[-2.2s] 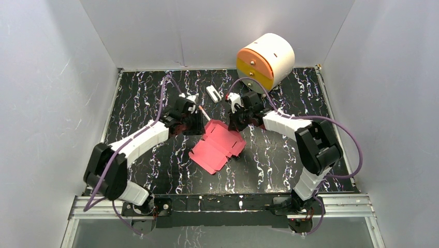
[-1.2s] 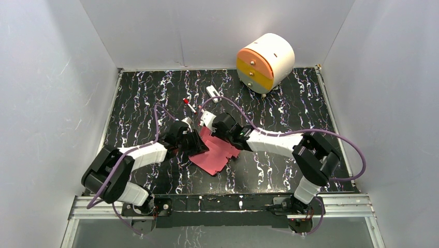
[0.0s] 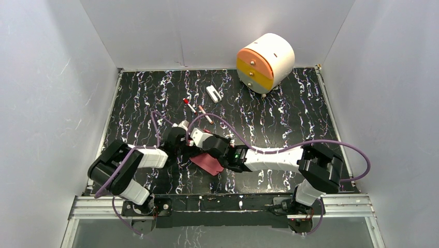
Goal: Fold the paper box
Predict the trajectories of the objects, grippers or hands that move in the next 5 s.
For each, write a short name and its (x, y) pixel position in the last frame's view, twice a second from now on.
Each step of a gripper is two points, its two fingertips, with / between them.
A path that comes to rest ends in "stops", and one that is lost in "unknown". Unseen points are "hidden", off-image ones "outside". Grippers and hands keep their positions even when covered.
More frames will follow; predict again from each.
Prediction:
pink paper box: (213, 151) (213, 151) (214, 152) (215, 153) (215, 153) (219, 153) (222, 152) stops
robot's left gripper: (207, 149)/(209, 148) (197, 143)/(200, 139) (197, 132)/(203, 125) (199, 132)/(202, 128) (203, 134)/(206, 132) (203, 137)/(206, 137) (210, 141)/(212, 140) (194, 128)/(198, 128) (189, 132)/(195, 130) (199, 136)/(204, 135) (206, 138)/(209, 139)

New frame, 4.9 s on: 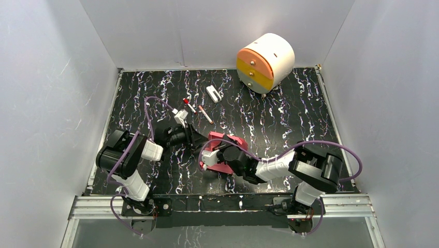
pink paper box: (224, 152) (224, 152) (224, 151) (223, 152) (221, 153) (216, 152) (215, 152) (215, 153) stops
robot's right gripper: (223, 136)/(223, 136) (224, 136)/(224, 136) (225, 136)/(225, 136) (224, 136)/(224, 136) (222, 138)/(222, 138) (222, 138)/(222, 138) (216, 142)/(221, 128) (217, 123)/(229, 115) (215, 134)/(222, 131) (217, 141)/(221, 139) (218, 140)/(222, 139)

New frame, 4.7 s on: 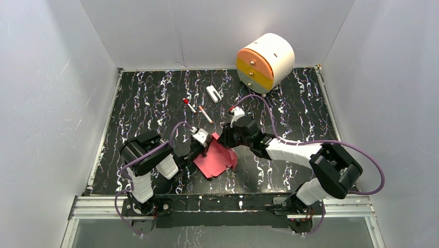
pink paper box: (216, 157) (217, 156) (217, 155) (218, 153) (219, 152) (219, 151) (221, 146) (224, 141) stops
robot's left gripper: (212, 136)/(213, 137) (212, 134)/(213, 135) (211, 134)/(212, 134) (210, 131)/(212, 132) (211, 132)/(213, 132) (211, 131)/(213, 131) (211, 131)/(214, 131) (200, 134)/(210, 137) (187, 127)/(203, 130) (193, 114)/(211, 116) (206, 111)/(223, 114)
robot's right gripper: (217, 141)/(221, 140) (218, 140)/(222, 139) (216, 139)/(220, 138) (215, 137)/(220, 135) (217, 136)/(221, 134) (216, 137)/(220, 135) (218, 135)/(223, 132) (224, 128)/(234, 122) (243, 127)/(255, 120) (243, 122)/(252, 116) (236, 122)/(242, 116)

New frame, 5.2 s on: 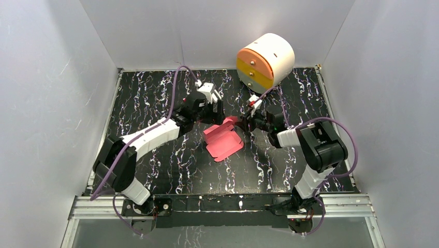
pink paper box: (224, 139) (224, 139) (213, 138) (214, 141) (216, 142) (211, 141) (205, 138) (203, 139) stops
robot's left gripper: (208, 113)/(225, 117) (214, 118)/(229, 121) (216, 116)/(229, 119) (214, 118)/(224, 120) (216, 120)/(222, 123) (214, 123)/(220, 125) (207, 118)/(219, 121) (198, 126)/(211, 125) (198, 128)/(205, 122) (199, 128)/(202, 122) (199, 125)/(200, 122)
robot's right gripper: (235, 122)/(240, 116) (236, 120)/(236, 119) (231, 124)/(231, 124) (230, 125)/(230, 125) (230, 127)/(230, 127) (226, 129)/(226, 129) (225, 128)/(225, 128) (225, 129)/(225, 129) (223, 133)/(223, 133) stops

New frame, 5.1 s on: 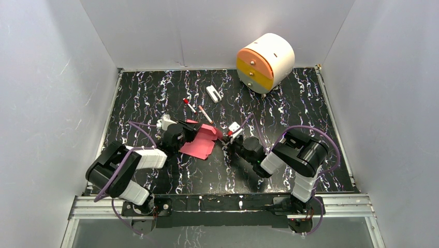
pink paper box: (201, 140) (201, 140) (200, 141) (194, 141) stops
robot's right gripper: (222, 137)/(222, 137) (223, 139)/(223, 139) (225, 130)/(225, 130) (225, 123)/(225, 123) (223, 133)/(223, 133) (207, 163)/(213, 147) (212, 157)/(220, 142) (216, 152)/(224, 139) (210, 153)/(216, 140) (208, 153)/(213, 142) (214, 150)/(221, 137)

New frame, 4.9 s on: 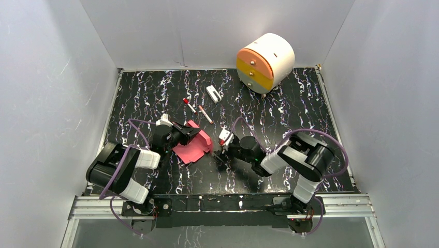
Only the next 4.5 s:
pink paper box: (193, 143) (192, 143) (191, 143) (191, 143) (192, 145) (196, 146) (207, 148) (211, 155) (208, 159) (208, 159)
robot's left gripper: (200, 129)/(200, 128) (200, 129)/(200, 128) (199, 130)/(200, 129) (199, 130)/(199, 130) (197, 131)/(197, 131) (197, 134)/(197, 132) (195, 138)/(197, 133) (189, 132)/(198, 128) (200, 137)/(209, 134) (205, 143)/(211, 141)
robot's right gripper: (214, 151)/(221, 138) (209, 150)/(214, 139) (205, 150)/(210, 140) (201, 147)/(208, 137) (201, 140)/(209, 133) (206, 136)/(209, 133) (217, 133)/(220, 131) (216, 142)/(218, 139) (211, 144)/(213, 140) (210, 143)/(212, 140)

